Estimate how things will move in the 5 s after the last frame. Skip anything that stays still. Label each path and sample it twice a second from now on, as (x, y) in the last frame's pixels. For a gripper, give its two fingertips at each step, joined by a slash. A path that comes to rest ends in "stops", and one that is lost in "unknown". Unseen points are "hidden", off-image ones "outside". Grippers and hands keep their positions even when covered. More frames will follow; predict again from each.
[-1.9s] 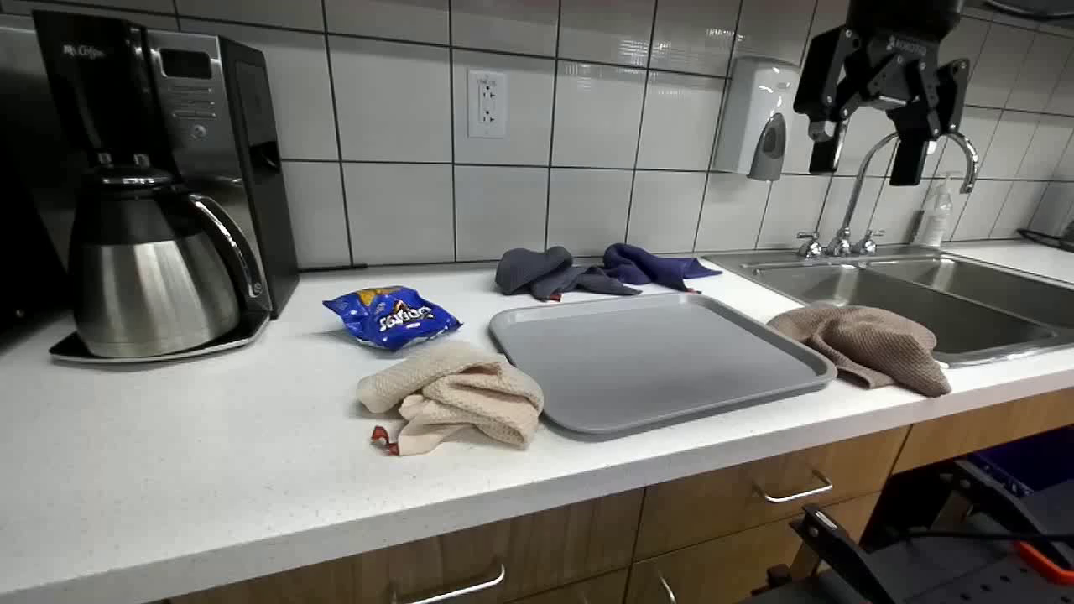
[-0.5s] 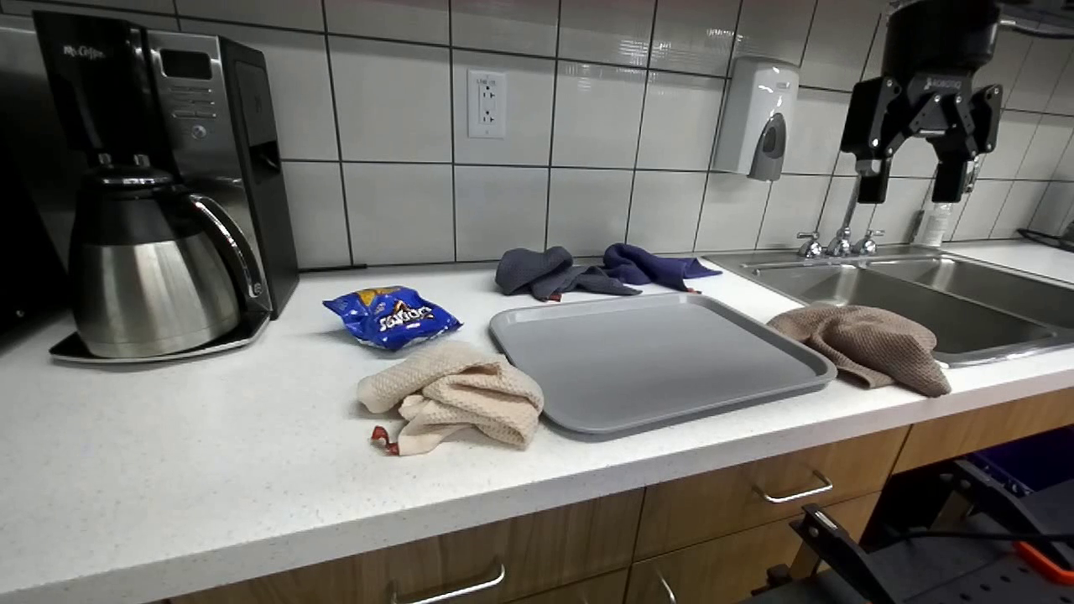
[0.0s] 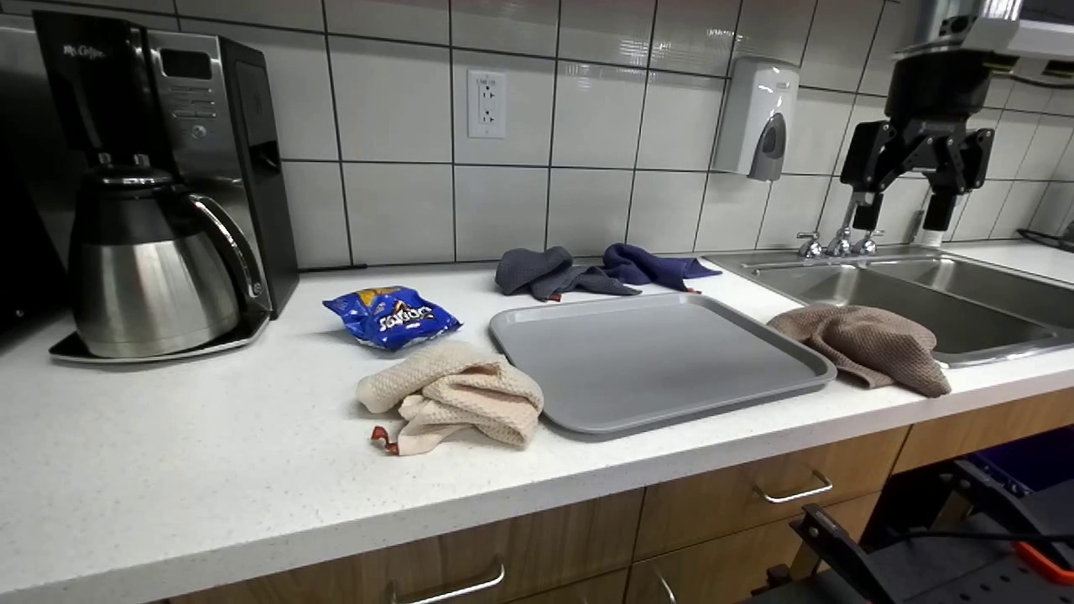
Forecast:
gripper: (930, 229)/(869, 230) (929, 238)/(867, 238) (930, 238)/(867, 238) (930, 241)/(867, 242) (931, 262)/(863, 262) (931, 288)/(858, 286) (927, 311)/(852, 307) (918, 328)/(844, 320) (914, 342)/(841, 333) (907, 351)/(835, 343) (885, 354)/(845, 349)

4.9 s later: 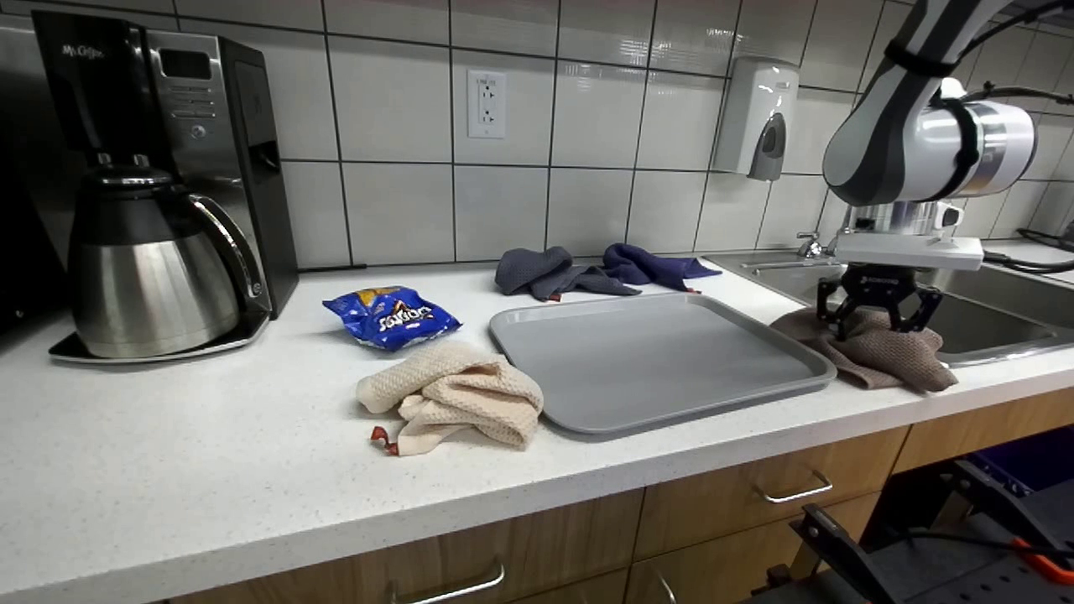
brown towel: (866, 347) (875, 349) (878, 347) (876, 325) (872, 300) (853, 273) (844, 268) (834, 263) (823, 275) (811, 293) (796, 300)
gripper: (888, 354)/(843, 349) (872, 353)/(864, 352) (878, 341)/(869, 340) (875, 306)/(866, 305) (874, 273)/(865, 272) (854, 243)/(845, 243) (836, 228)/(828, 228) (830, 225)/(822, 225) (818, 243)/(810, 243) (805, 264)/(798, 264) (788, 269)/(780, 270)

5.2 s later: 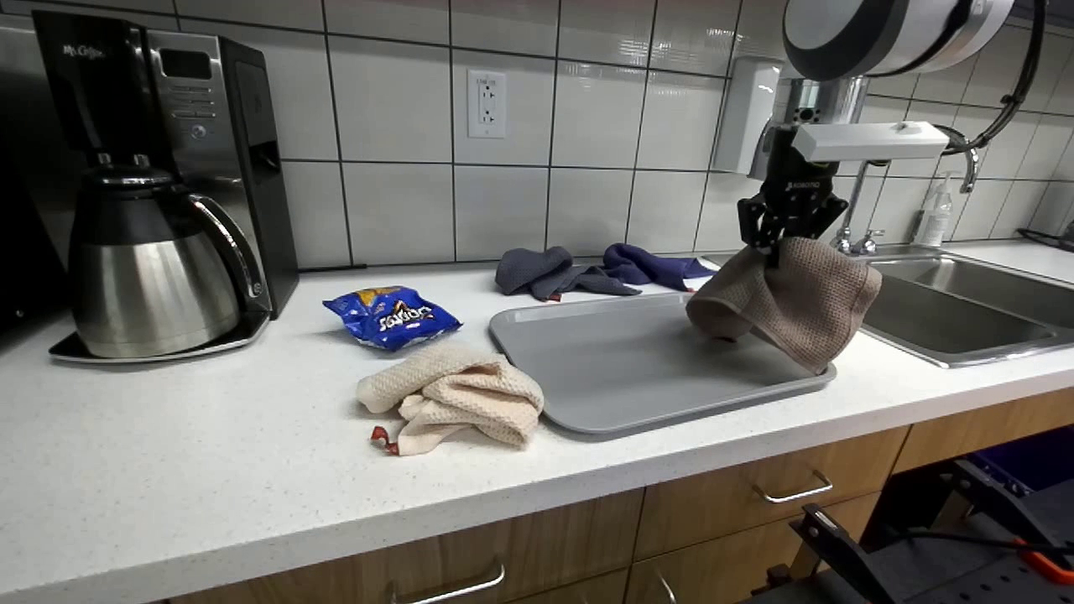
brown towel: (789, 300) (774, 310) (759, 320) (747, 328) (738, 334) stops
gripper: (780, 269)/(773, 270) (764, 281)/(757, 281) (748, 291)/(741, 292) (738, 306)/(732, 307) (753, 301)/(718, 305) (765, 275)/(712, 281) (775, 266)/(721, 272) stops

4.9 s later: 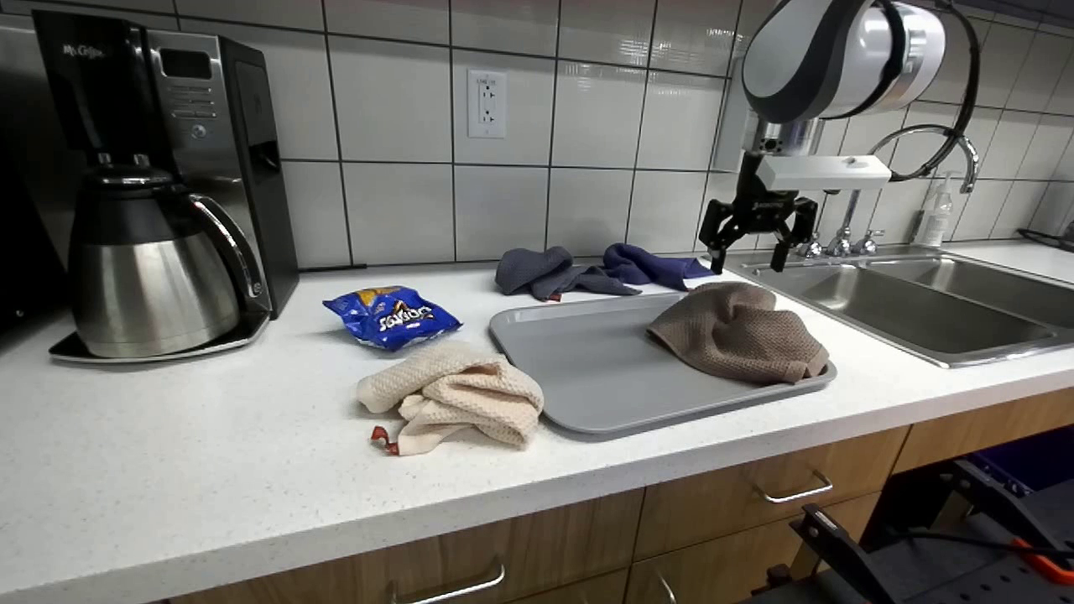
gripper: (773, 269)/(719, 273) (762, 263)/(708, 263) (751, 260)/(700, 259) (742, 259)/(693, 259) (728, 261)/(683, 262) (716, 256)/(672, 257) (695, 252)/(653, 253) (677, 247)/(637, 248) (661, 250)/(621, 252) (651, 256)/(612, 258) (652, 261)/(614, 265)

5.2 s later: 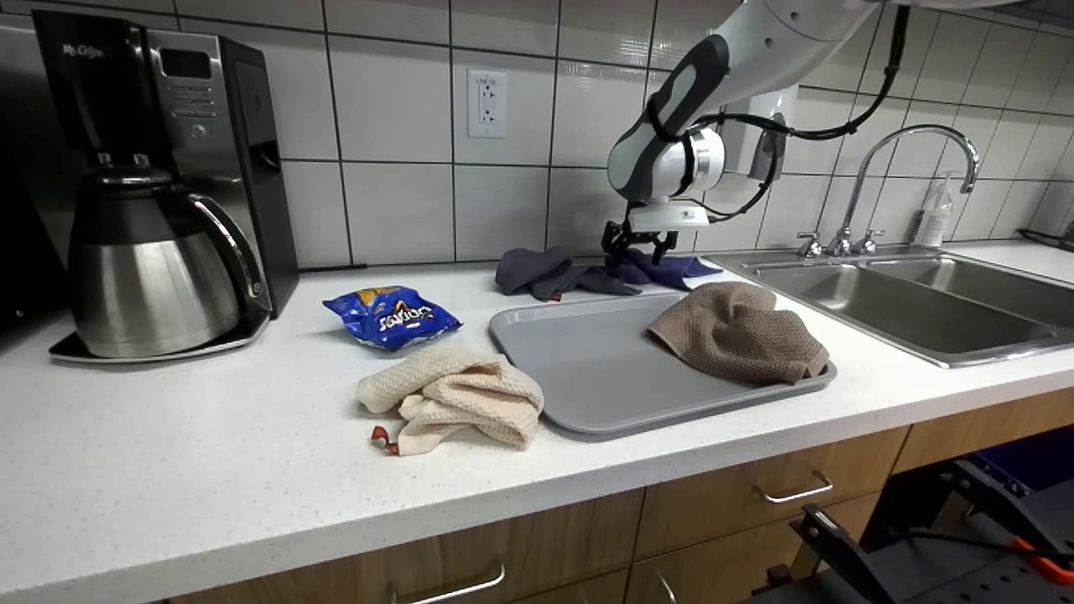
navy blue towel: (656, 268) (656, 268) (654, 268) (655, 268) (658, 261) (662, 254) (664, 247) (662, 240) (660, 234) (644, 232) (628, 233)
gripper: (653, 264)/(615, 267) (649, 266)/(619, 269) (637, 267)/(628, 268) (638, 262)/(635, 262) (648, 252)/(645, 252) (656, 241)/(652, 241) (664, 235)/(661, 236) (670, 229)/(666, 229) (668, 216)/(665, 217) (639, 210)/(635, 210) (626, 207)/(622, 208)

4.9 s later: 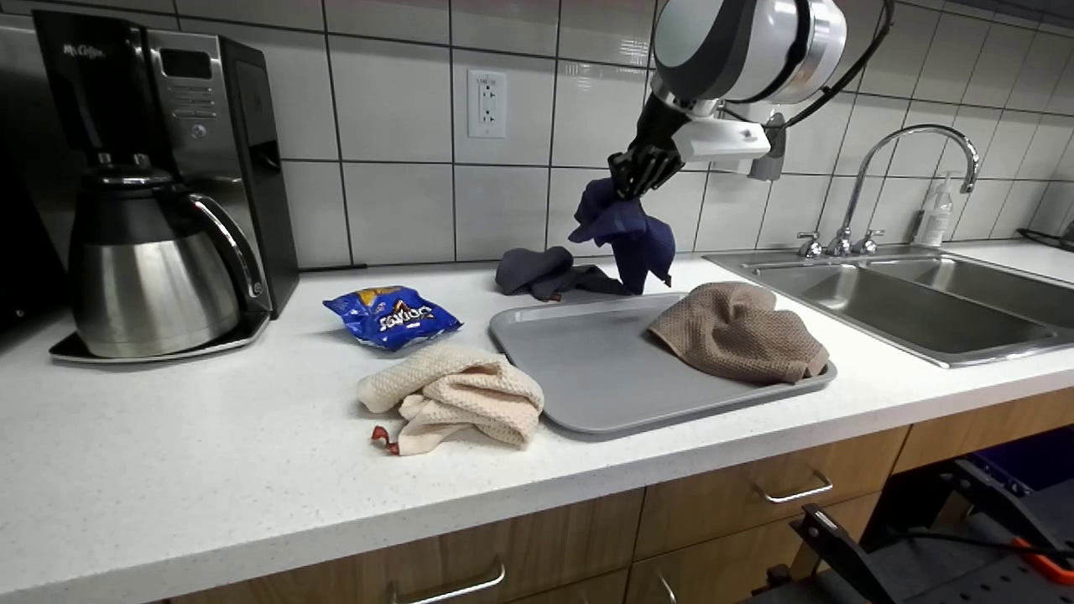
navy blue towel: (626, 233) (635, 232) (642, 230) (649, 234) (657, 251) (666, 269) (673, 287) (671, 300) (669, 310) (667, 316) (664, 319)
gripper: (625, 208)/(621, 209) (634, 207)/(631, 208) (641, 204)/(638, 205) (650, 203)/(647, 204) (658, 225)/(655, 226) (665, 245)/(662, 246) (675, 271)/(672, 272) (668, 282)/(665, 283) (666, 296)/(663, 298) (665, 306)/(661, 308) (675, 291)/(652, 304)

